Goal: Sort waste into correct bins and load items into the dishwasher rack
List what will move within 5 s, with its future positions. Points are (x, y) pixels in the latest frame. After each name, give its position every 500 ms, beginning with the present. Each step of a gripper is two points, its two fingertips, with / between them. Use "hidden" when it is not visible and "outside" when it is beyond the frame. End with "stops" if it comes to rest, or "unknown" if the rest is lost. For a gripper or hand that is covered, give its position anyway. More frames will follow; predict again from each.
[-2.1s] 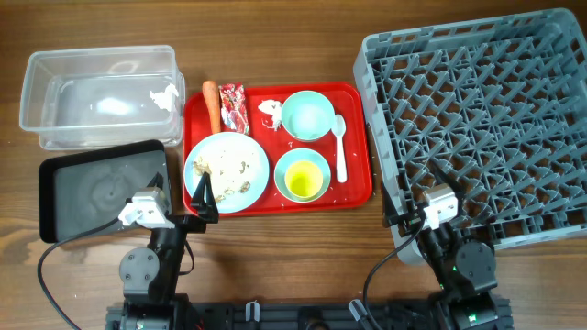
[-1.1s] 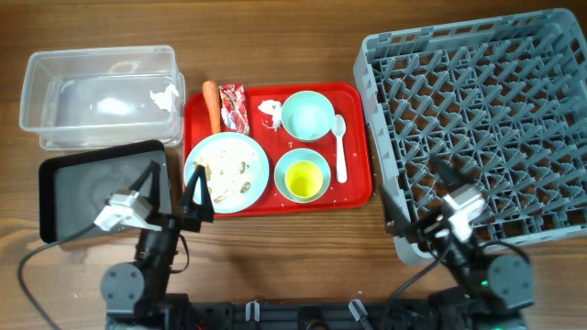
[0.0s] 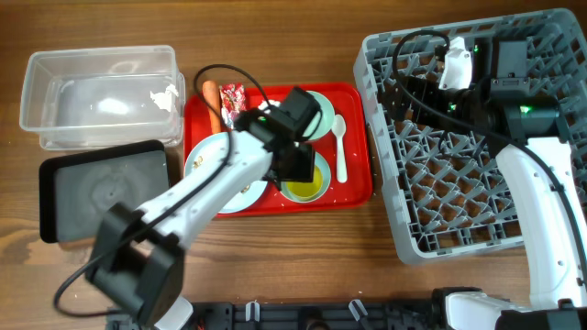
yellow cup: (304, 179) (300, 139) (297, 96) (318, 100) (431, 161) (423, 163) stops
mint green bowl: (307, 115) (307, 115) (307, 115) (307, 115) (307, 115) (307, 115) (308, 117) (309, 119) (341, 95) (428, 70) (484, 73)
robot's left gripper: (279, 172)/(306, 173) (272, 140)/(272, 140) (285, 105)/(285, 105) (272, 111)/(288, 89) (247, 101)/(263, 77) (235, 103)/(255, 79) (180, 105)/(209, 90) (91, 134)/(136, 100) (85, 136)/(131, 101) stops
robot's right gripper: (383, 98)/(423, 107) (383, 104)/(423, 114) (310, 116)/(318, 91) (327, 112)/(340, 100) (423, 162)/(453, 173) (402, 152)/(438, 164) (391, 120)/(393, 121) (324, 115)/(346, 115) (346, 114)/(347, 114) (484, 73)/(484, 74) (491, 72)/(492, 72)

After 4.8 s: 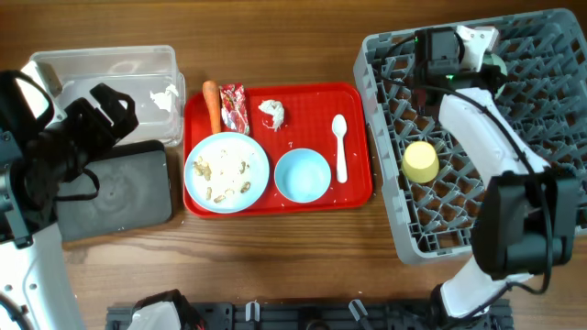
mint green bowl: (486, 75) (482, 71) (473, 70) (448, 83) (438, 88) (438, 88) hidden (438, 88) stops
light blue bowl: (302, 175) (302, 175) (302, 175) (302, 175) (301, 176) (300, 178) (299, 179) (299, 179) (299, 179) (367, 81) (467, 69)
white plastic spoon: (340, 147) (340, 147) (340, 147) (340, 147) (340, 147) (340, 147) (373, 125) hidden hidden hidden hidden
robot's right gripper: (503, 78)/(503, 78) (514, 61)/(515, 61) (458, 67)/(474, 60) (354, 99)/(385, 78) (325, 153)/(346, 152) (339, 146)/(347, 147) (364, 97)/(367, 97) (365, 104)/(390, 94) (319, 169)/(337, 164) (421, 74)/(421, 74) (562, 56)/(563, 56)

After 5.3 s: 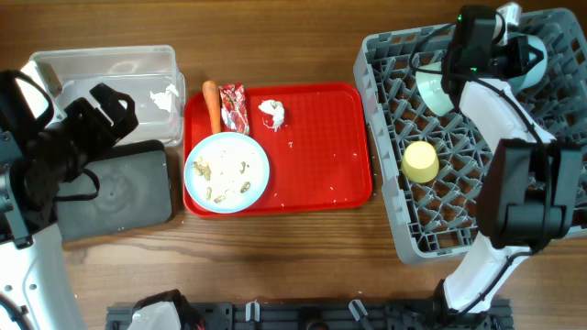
light blue bowl: (526, 62) (528, 65) (522, 72) (495, 77) (485, 81) stops
robot's left gripper: (85, 136)/(131, 101) (85, 136)/(131, 101) (85, 136)/(131, 101) (85, 136)/(130, 101) (85, 136)/(130, 101) (85, 136)/(131, 101) (84, 136)/(130, 101) (85, 136)/(130, 101) (87, 114)/(128, 78) (228, 94)/(263, 81) (261, 111)/(277, 109)
robot's right gripper: (543, 55)/(544, 55) (555, 50)/(555, 50) (503, 63)/(532, 49) (434, 54)/(484, 39) (357, 133)/(402, 122) (419, 145)/(483, 129) (403, 172)/(453, 165) stops

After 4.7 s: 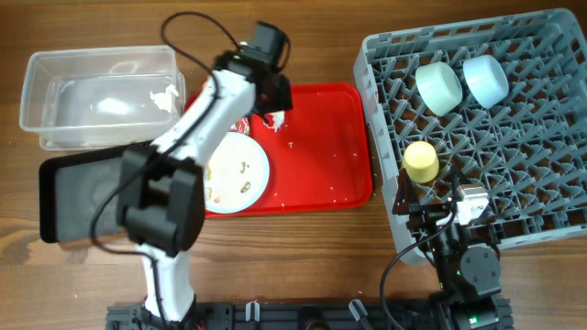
crumpled white napkin: (273, 115) hidden hidden hidden (149, 103) (151, 105) (145, 108) stops
clear plastic bin: (101, 95) (101, 95) (101, 95) (101, 95) (101, 95) (94, 106) stops
black tray bin: (105, 192) (105, 192) (105, 192) (105, 192) (105, 192) (111, 221) (111, 230) (111, 230) (111, 230) (108, 228) (97, 194)
robot's left gripper: (255, 104)/(283, 100) (266, 113)/(266, 113) (137, 76)/(137, 76) (158, 89)/(185, 76) (163, 90)/(172, 86) (169, 89)/(169, 88) (137, 95)/(150, 88) (106, 144)/(107, 143) (89, 242)/(89, 241) (65, 229)/(66, 221) (76, 185)/(83, 168)

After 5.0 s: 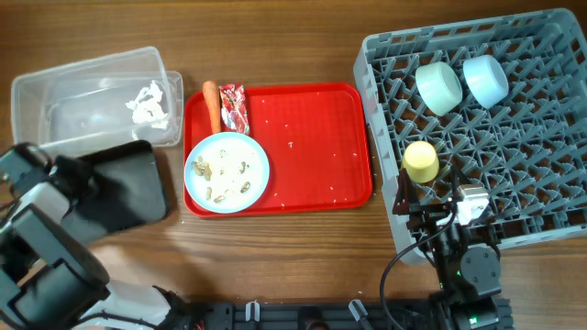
red snack wrapper: (234, 108) (234, 108) (234, 108) (234, 108) hidden hidden hidden (110, 96) stops
orange carrot: (213, 107) (213, 107) (213, 107) (213, 107) (213, 107) (213, 107) (213, 107) (213, 106) (141, 139) (129, 187) (131, 196)
black tray bin: (97, 194) (96, 186) stops
robot's left gripper: (76, 185)/(83, 168) (97, 166)/(115, 142) (215, 102)/(246, 96) (227, 109)/(251, 103) (228, 90)/(228, 90) (119, 93)/(137, 73) (206, 81)/(231, 76) (208, 98)/(215, 96) (120, 113)/(129, 106) (112, 198)/(123, 169) (197, 144)/(221, 126)

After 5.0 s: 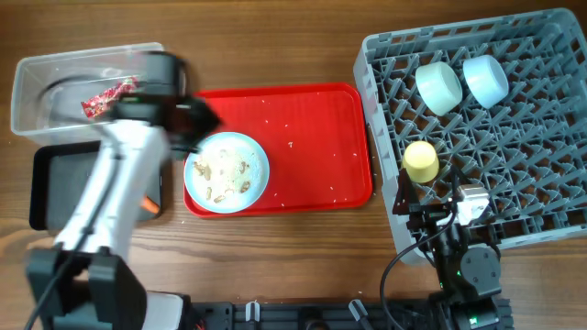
light blue plate: (227, 172) (227, 172) (226, 161) (205, 157) (162, 162) (133, 157) (107, 153) (148, 148) (307, 72) (343, 77) (380, 83)
rice and peanut scraps: (223, 175) (223, 175) (222, 165) (202, 162) (160, 168) (136, 173) (130, 175) stops
robot's left gripper: (197, 144)/(221, 126) (264, 163)/(270, 163) (264, 167)/(264, 167) (257, 150)/(257, 150) (188, 136)/(188, 136) (143, 131)/(143, 131) (93, 139)/(93, 139) (137, 136)/(137, 136) (300, 76)/(300, 76) (401, 58)/(401, 58) (338, 83)/(369, 62)

